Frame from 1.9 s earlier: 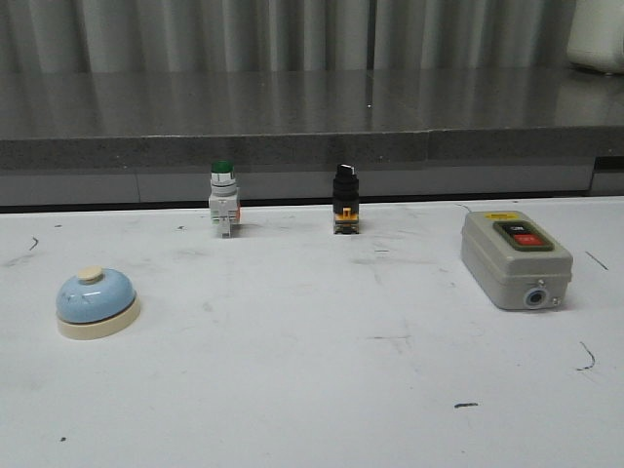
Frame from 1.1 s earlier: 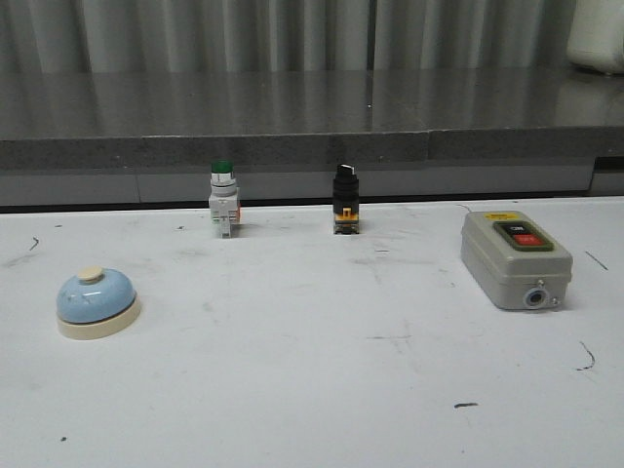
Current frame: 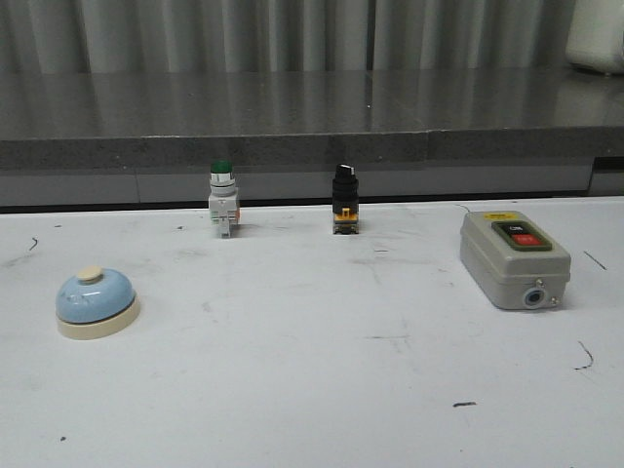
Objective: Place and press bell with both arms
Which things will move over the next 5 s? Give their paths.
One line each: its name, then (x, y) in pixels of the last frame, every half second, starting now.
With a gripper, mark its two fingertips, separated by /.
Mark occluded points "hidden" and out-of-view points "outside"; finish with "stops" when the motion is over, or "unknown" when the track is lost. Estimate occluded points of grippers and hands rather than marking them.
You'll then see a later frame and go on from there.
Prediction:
blue and cream call bell: (97, 304) (97, 304) (97, 304) (97, 304) (97, 304) (96, 304) (96, 291) (212, 267) (267, 277) (279, 285) (280, 285)
robot's left gripper: outside outside outside outside (39, 257)/(111, 261) (70, 307)/(135, 317) (73, 317)/(122, 325) (203, 261)/(247, 272) (269, 288)/(313, 304) (263, 261)/(320, 279) (135, 153)/(143, 153)

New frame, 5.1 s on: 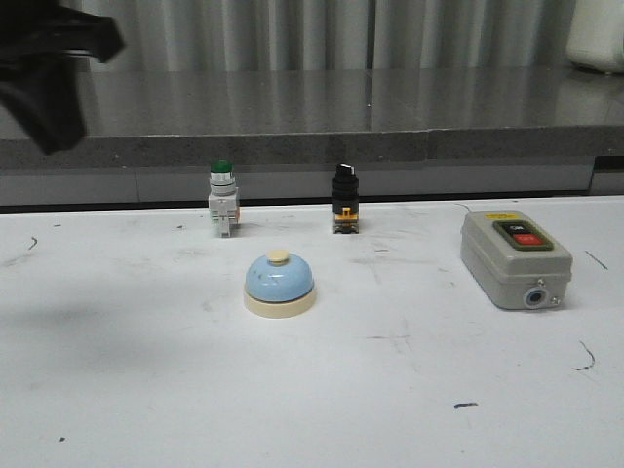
robot's left gripper: (50, 145)/(52, 145) outside stops
robot's right gripper: outside outside outside outside outside (454, 119)/(454, 119) (280, 177)/(280, 177) (264, 230)/(264, 230) (259, 164)/(259, 164) (469, 65)/(469, 65) outside

